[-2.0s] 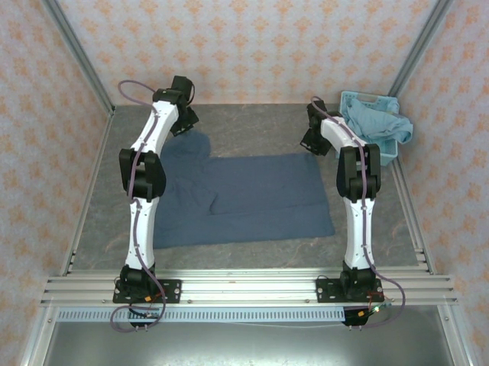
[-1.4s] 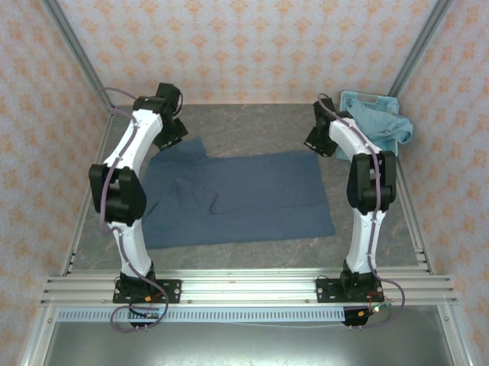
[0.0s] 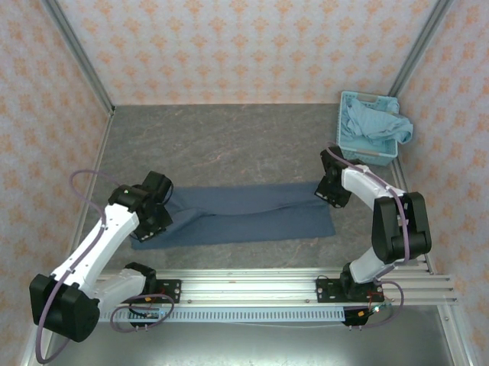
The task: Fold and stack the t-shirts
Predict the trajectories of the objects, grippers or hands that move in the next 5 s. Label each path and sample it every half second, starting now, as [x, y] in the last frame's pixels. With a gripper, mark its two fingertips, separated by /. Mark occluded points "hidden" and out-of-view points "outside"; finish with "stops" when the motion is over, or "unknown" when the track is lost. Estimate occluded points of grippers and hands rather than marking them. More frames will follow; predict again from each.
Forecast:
dark blue t-shirt: [234, 216] [234, 216] [234, 216] [234, 216] [234, 216] [234, 216] [234, 216] [235, 216] [235, 216] [234, 216] [236, 202]
robot's left gripper: [157, 230]/[157, 230] [166, 236]/[166, 236] [175, 235]/[175, 235] [187, 237]/[187, 237] [167, 238]/[167, 238] [156, 228]/[156, 228] [149, 221]/[149, 221] [136, 222]/[146, 218] [143, 215]/[151, 210] [153, 230]/[156, 227] [154, 201]/[158, 198]
robot's right gripper: [330, 200]/[330, 200] [323, 194]/[330, 198] [316, 201]/[322, 204] [316, 201]/[322, 204] [314, 199]/[321, 203] [312, 201]/[320, 205] [312, 202]/[320, 205] [313, 202]/[321, 206] [310, 198]/[318, 201] [307, 197]/[314, 200] [311, 198]/[319, 201]

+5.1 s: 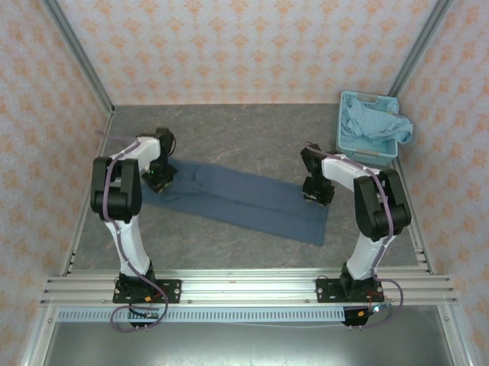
dark blue t-shirt: [236, 201] [263, 183] [268, 183] [268, 182] [257, 178] stops
robot's left gripper: [159, 191]/[163, 188] [208, 130]/[218, 122] [209, 145]/[211, 141] [220, 141]/[221, 139] [237, 126]/[240, 121] [221, 120]/[230, 109] [209, 240]/[223, 234] [224, 252]/[235, 246] [226, 252]/[232, 248] [229, 250]/[235, 247] [240, 238]/[240, 238]
robot's right gripper: [313, 200]/[320, 203] [314, 208]/[323, 213] [298, 188]/[305, 190] [293, 200]/[299, 202] [268, 204]/[274, 208] [269, 184]/[280, 191] [283, 221]/[296, 228] [286, 237]/[298, 244] [282, 240]/[293, 246] [286, 244]/[291, 247] [285, 242]/[285, 242]

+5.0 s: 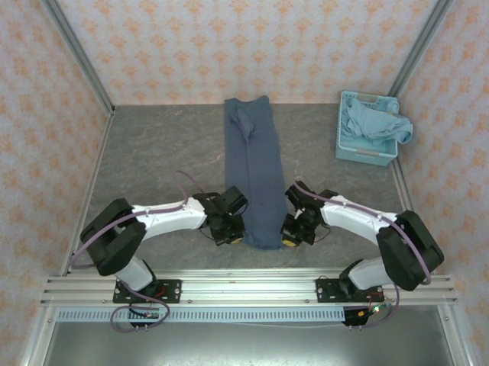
dark blue t-shirt: [256, 175] [257, 184] [255, 165] [255, 161] [255, 157] [255, 155] [255, 155] [255, 154] [253, 147] [252, 156] [253, 187]
robot's left gripper: [239, 238]/[239, 238] [232, 247]/[232, 247] [235, 202]/[235, 202] [232, 169]/[232, 169] [230, 162]/[230, 162] [220, 165]/[231, 157] [224, 205]/[234, 194] [230, 201]/[234, 195] [231, 181]/[231, 181] [226, 190]/[226, 190] [221, 231]/[221, 231]
robot's right gripper: [286, 242]/[286, 242] [289, 247]/[289, 247] [287, 208]/[287, 208] [281, 168]/[281, 168] [279, 158]/[279, 158] [275, 151]/[288, 158] [281, 186]/[293, 194] [279, 194]/[286, 200] [282, 181]/[282, 181] [279, 189]/[279, 189] [286, 227]/[286, 227]

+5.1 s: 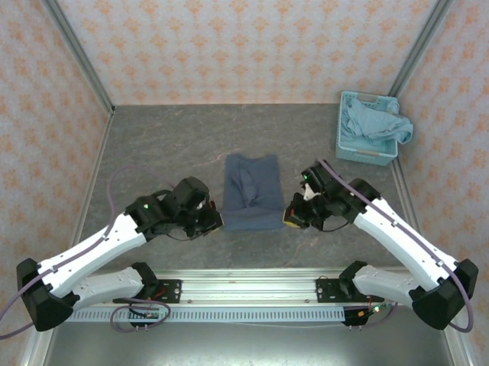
dark blue t-shirt: [253, 194] [254, 189] [254, 188] [254, 186] [254, 185] [243, 174] [204, 152] [158, 132] [149, 125] stops
robot's left gripper: [221, 224]/[221, 224] [221, 190]/[221, 190] [222, 165]/[228, 160] [222, 190]/[232, 179] [250, 223]/[256, 205] [254, 205]/[255, 202] [202, 170]/[202, 170] [153, 146]/[153, 146] [147, 152]/[151, 140] [163, 134]/[165, 128] [169, 143]/[175, 132]
robot's right gripper: [286, 221]/[286, 221] [286, 186]/[286, 186] [274, 156]/[281, 162] [284, 170]/[296, 178] [286, 193]/[297, 204] [287, 191]/[298, 203] [290, 191]/[301, 202] [285, 183]/[296, 195] [281, 173]/[292, 184] [277, 165]/[287, 175] [279, 167]/[289, 178]

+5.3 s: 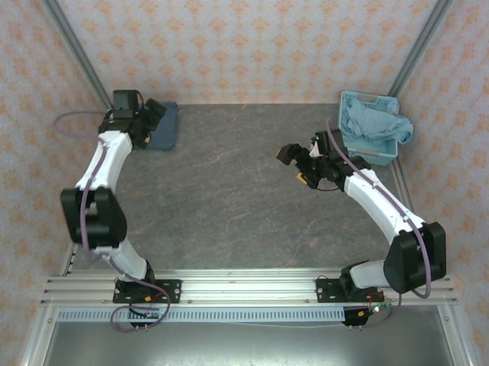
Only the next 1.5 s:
robot's left gripper: [147, 135]/[161, 112] [116, 177]/[141, 157] [131, 189]/[158, 180] [135, 185]/[161, 177]
robot's right gripper: [279, 158]/[298, 175] [313, 127]/[336, 142] [342, 180]/[368, 191] [337, 172]/[362, 182]

